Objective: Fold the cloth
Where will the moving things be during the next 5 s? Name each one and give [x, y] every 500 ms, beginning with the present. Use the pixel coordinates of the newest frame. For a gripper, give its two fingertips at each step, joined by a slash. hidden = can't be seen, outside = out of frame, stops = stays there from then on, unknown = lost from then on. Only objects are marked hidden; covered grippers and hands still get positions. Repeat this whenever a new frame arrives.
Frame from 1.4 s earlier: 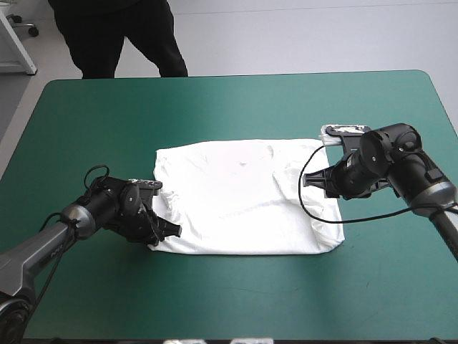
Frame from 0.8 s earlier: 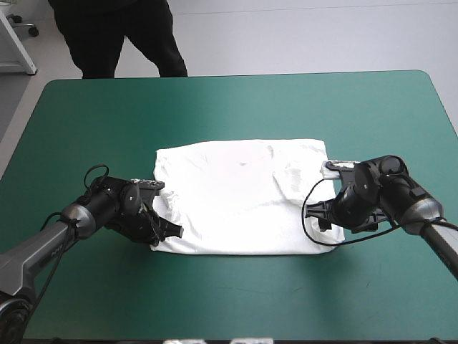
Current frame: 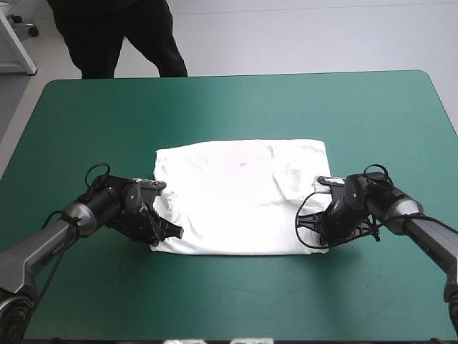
white cloth: [244, 197] [242, 184] [240, 165] [241, 158] [243, 158] [243, 158] [243, 158] [243, 158] [243, 158] [240, 156] [236, 153]
left gripper: [152, 245]/[158, 242] [149, 210]/[155, 208] [152, 163]/[157, 161] [160, 143]/[168, 142] [164, 148]/[179, 147] [162, 131]/[185, 128] [213, 147]/[234, 145] [226, 158]/[242, 156] [239, 169]/[251, 166] stops
right gripper: [323, 245]/[330, 245] [326, 209]/[331, 210] [324, 159]/[329, 161] [315, 136]/[320, 139] [309, 143]/[328, 144] [318, 132]/[341, 133] [323, 133]/[344, 134] [326, 137]/[350, 141] [329, 142]/[355, 148] [317, 140]/[337, 145] [302, 137]/[314, 141]

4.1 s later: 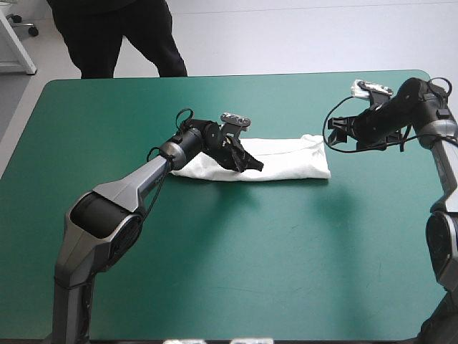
white cloth: [243, 158] [239, 155] [236, 153] [232, 150] [226, 150] [219, 150] [208, 155] [205, 157] stops
left gripper: [241, 171]/[252, 168] [241, 171]/[252, 168] [241, 171]/[252, 168] [240, 170]/[251, 168] [209, 161]/[220, 162] [177, 151]/[189, 156] [130, 198]/[139, 229] [124, 214]/[132, 247] [129, 211]/[136, 243] [131, 209]/[138, 240] [130, 209]/[137, 238]
right gripper: [330, 143]/[356, 149] [315, 139]/[334, 145] [300, 136]/[311, 140] [285, 133]/[289, 136] [270, 132]/[275, 134] [256, 131]/[260, 133] [215, 145]/[220, 147] [197, 143]/[219, 143] [228, 140]/[253, 139] [235, 152]/[258, 151] [236, 159]/[242, 159]

